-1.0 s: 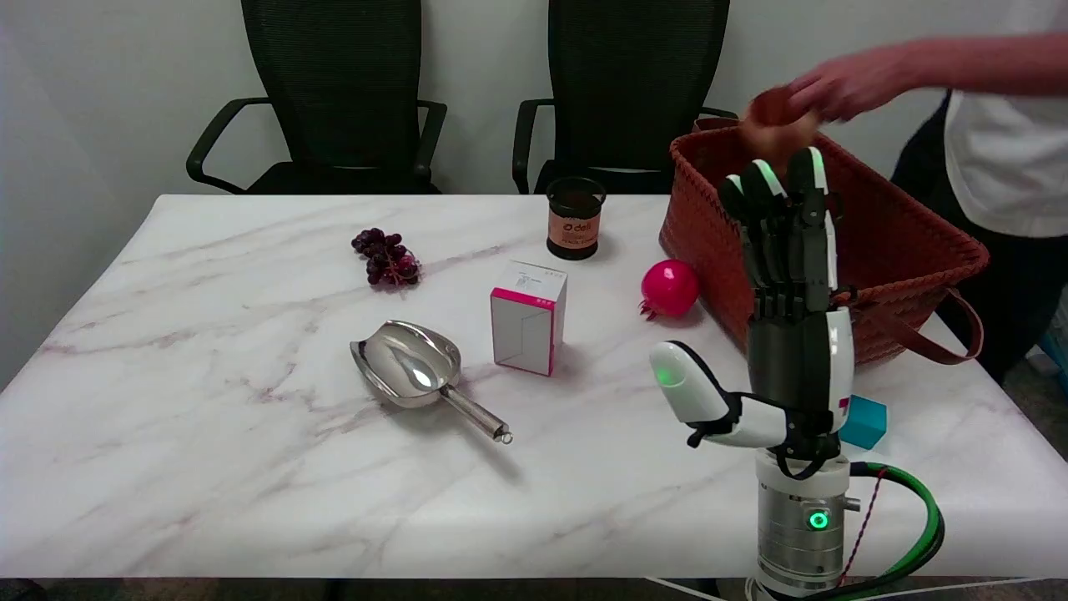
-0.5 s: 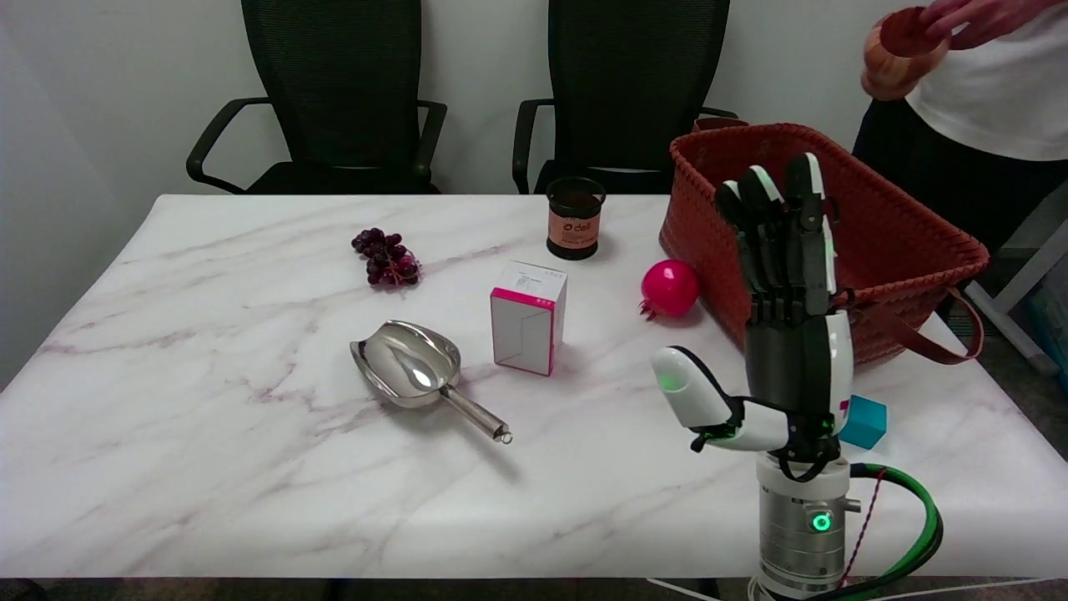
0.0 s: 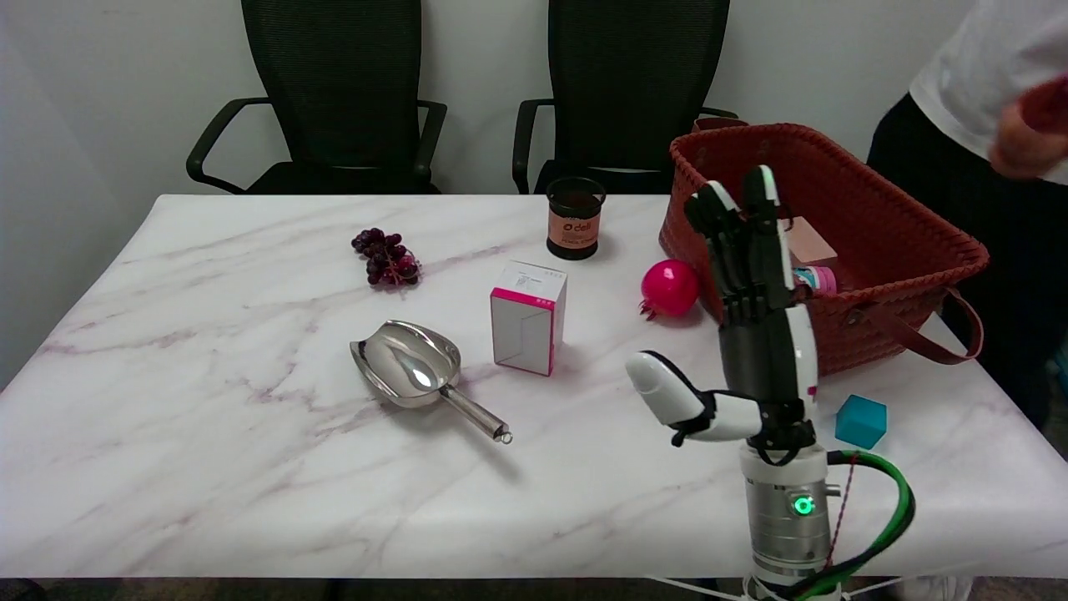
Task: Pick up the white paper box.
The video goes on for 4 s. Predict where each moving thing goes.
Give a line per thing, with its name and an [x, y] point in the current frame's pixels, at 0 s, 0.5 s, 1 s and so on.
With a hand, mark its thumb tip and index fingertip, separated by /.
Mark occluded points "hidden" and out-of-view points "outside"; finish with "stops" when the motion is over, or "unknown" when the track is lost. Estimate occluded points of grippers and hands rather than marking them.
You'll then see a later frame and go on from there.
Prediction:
copper-colored cup: [1036, 129] hidden hidden hidden [636, 27] [437, 212] [442, 222] [446, 230] [446, 230]
five-fingered robot hand: [632, 359]/[764, 167] [592, 341]/[692, 189] [582, 354]/[660, 204] [561, 346]/[629, 209] [526, 334]/[592, 215] [496, 347]/[561, 235] [484, 341]/[554, 264] [475, 331]/[551, 285] [479, 314]/[559, 277]

